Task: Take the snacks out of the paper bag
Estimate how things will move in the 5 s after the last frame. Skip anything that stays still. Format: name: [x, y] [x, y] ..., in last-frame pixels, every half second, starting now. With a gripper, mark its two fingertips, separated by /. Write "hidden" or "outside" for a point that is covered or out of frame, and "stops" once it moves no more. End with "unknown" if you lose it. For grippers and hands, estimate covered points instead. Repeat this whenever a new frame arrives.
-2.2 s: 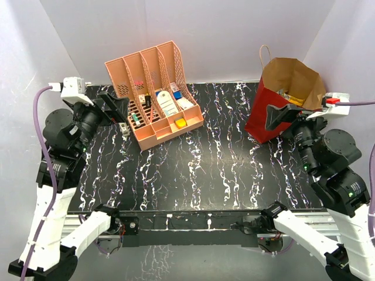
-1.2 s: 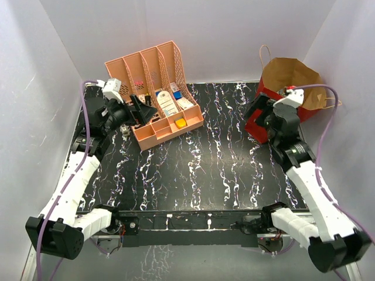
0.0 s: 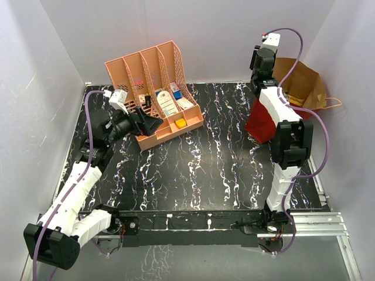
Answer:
red paper bag: [284, 100] [281, 101] [262, 107] [242, 121] [227, 134] [215, 145] [209, 149] stops
robot's left gripper: [148, 117]/[162, 120] [150, 118]/[164, 120] [154, 121]/[168, 123] [165, 135]/[179, 138] [153, 147]/[164, 141] [145, 150]/[157, 142] [161, 145]/[172, 138] [158, 142]/[168, 137] [174, 136]/[178, 133] [189, 141]/[192, 138] [186, 138]/[186, 138]
robot's right gripper: [259, 58]/[266, 59] [252, 68]/[253, 68] [234, 102]/[235, 102] [227, 131]/[229, 131] [206, 143]/[207, 143] [162, 154]/[166, 152] [191, 133]/[212, 123] [212, 122]/[237, 116] [221, 120]/[246, 114] [223, 120]/[248, 114] [230, 121]/[255, 116]

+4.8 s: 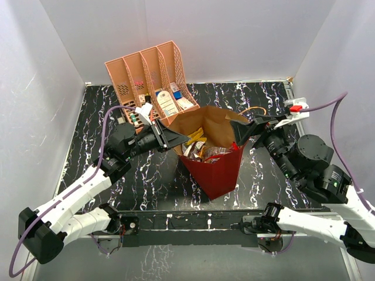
red paper bag: [209, 149] [208, 149] [206, 149] [196, 151] [191, 153] [191, 153] [191, 153] [189, 154] [181, 157] [174, 162] [182, 163]
red and clear snack packet: [216, 157] [216, 157] [213, 156] [204, 158] [199, 160] [199, 160] [199, 160] [196, 161] [187, 167] [179, 172] [185, 174]
robot's left gripper: [188, 138]/[188, 138] [182, 137]/[182, 137] [173, 138]/[173, 138] [162, 138]/[162, 138] [159, 139]/[160, 138] [159, 139]/[162, 137] [163, 139]/[165, 137] [159, 136]/[159, 136] [145, 127]/[145, 127] [152, 123]/[152, 123] [176, 122]/[176, 122]
robot's right gripper: [230, 120]/[255, 115] [230, 122]/[255, 117] [231, 123]/[256, 119] [238, 120]/[265, 119] [220, 123]/[247, 122] [231, 112]/[255, 114] [225, 111]/[243, 112] [229, 112]/[231, 112] [210, 128]/[211, 128] [210, 143]/[211, 143] [221, 148]/[222, 148]

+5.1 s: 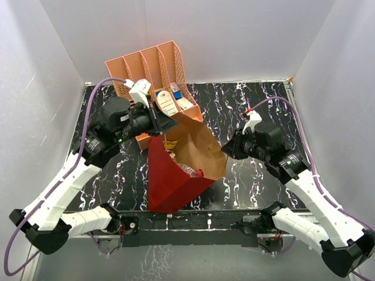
red paper bag: [183, 163] [185, 166] [186, 168] [181, 170] [167, 170] [162, 170] stops
red and clear snack packet: [186, 174] hidden hidden hidden hidden hidden hidden hidden hidden [168, 176] [168, 176]
robot's left gripper: [178, 121]/[178, 121] [199, 120]/[199, 120] [223, 132]/[223, 132] [226, 137]/[226, 137] [196, 130]/[196, 130] [184, 135]/[184, 135] [172, 140]/[172, 140] [162, 141]/[162, 141] [150, 138]/[150, 138] [145, 138]/[145, 138] [152, 133]/[152, 133]
robot's right gripper: [222, 148]/[223, 148] [234, 154]/[236, 154] [230, 167]/[232, 167] [219, 171]/[221, 172] [195, 174]/[197, 174] [199, 171]/[207, 172] [210, 160]/[226, 159] [194, 145]/[210, 143] [192, 134]/[207, 134] [178, 140]/[185, 135] [183, 137]/[184, 136]

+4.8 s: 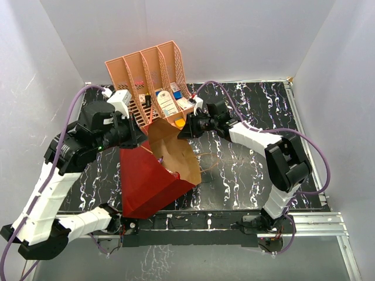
red paper bag: [158, 169] [162, 170] [166, 165] [167, 167] [167, 170] [169, 173] [171, 174] [171, 174] [180, 166] [188, 159] [195, 163]
red and clear snack packet: [168, 176] hidden hidden hidden hidden [178, 183] [178, 183] [178, 183] [185, 175] [189, 171] [192, 174]
robot's left gripper: [147, 136]/[147, 136] [166, 121]/[166, 121] [169, 125]/[169, 125] [178, 122]/[178, 122] [196, 127]/[196, 127] [176, 131]/[176, 131] [169, 133]/[169, 133] [169, 132]/[169, 132] [165, 121]/[165, 121] [165, 107]/[165, 107] [184, 129]/[184, 129]
robot's right gripper: [178, 136]/[180, 135] [204, 132]/[205, 132] [195, 141]/[203, 137] [176, 171]/[181, 164] [164, 183]/[170, 177] [147, 187]/[155, 180] [187, 148]/[203, 135] [177, 132]/[181, 126] [190, 123]/[191, 122] [209, 125]/[210, 124] [210, 138]/[225, 133]

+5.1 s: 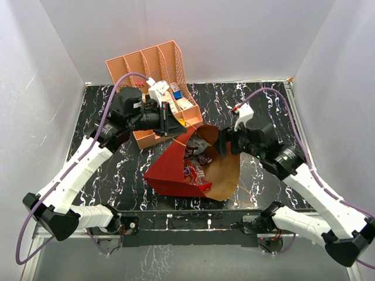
red paper bag: [196, 164] [196, 165] [196, 166] [183, 164] [172, 163] [172, 163] [172, 163] [172, 164] [172, 164] [171, 165] [169, 167]
red and clear snack packet: [193, 176] [193, 176] [194, 177] [181, 177] [171, 176] [171, 176] [171, 176] [171, 177] [171, 177] [176, 177] [181, 178]
robot's left gripper: [187, 130]/[187, 130] [189, 131]/[189, 131] [192, 134]/[192, 134] [189, 140]/[189, 140] [173, 146]/[173, 146] [166, 151]/[166, 151] [173, 146]/[173, 146] [173, 145]/[173, 145] [171, 146]/[171, 146] [167, 151]/[167, 151] [165, 151]/[165, 151]
robot's right gripper: [213, 144]/[230, 138] [222, 162]/[242, 166] [220, 184]/[225, 186] [209, 183]/[210, 183] [193, 184]/[199, 185] [203, 175]/[215, 170] [180, 182]/[191, 173] [165, 179]/[181, 170] [170, 175]/[173, 173] [176, 170]/[178, 170] [186, 169]/[187, 168]

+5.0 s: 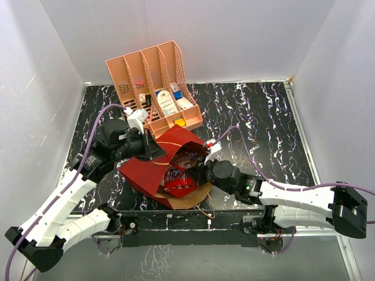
red and clear snack packet: [181, 178] [180, 181] [181, 181] [181, 181] [181, 181] [183, 181] [186, 181] [189, 177] [191, 174] [204, 156] [216, 142]
robot's right gripper: [186, 169]/[187, 169] [178, 174]/[191, 168] [192, 177]/[208, 178] [190, 183]/[202, 190] [188, 181]/[194, 186] [191, 183]/[192, 184] [193, 180]/[194, 181] [193, 174]/[194, 174] [195, 172]/[196, 172] [206, 156]/[207, 155] [228, 137]/[229, 136]

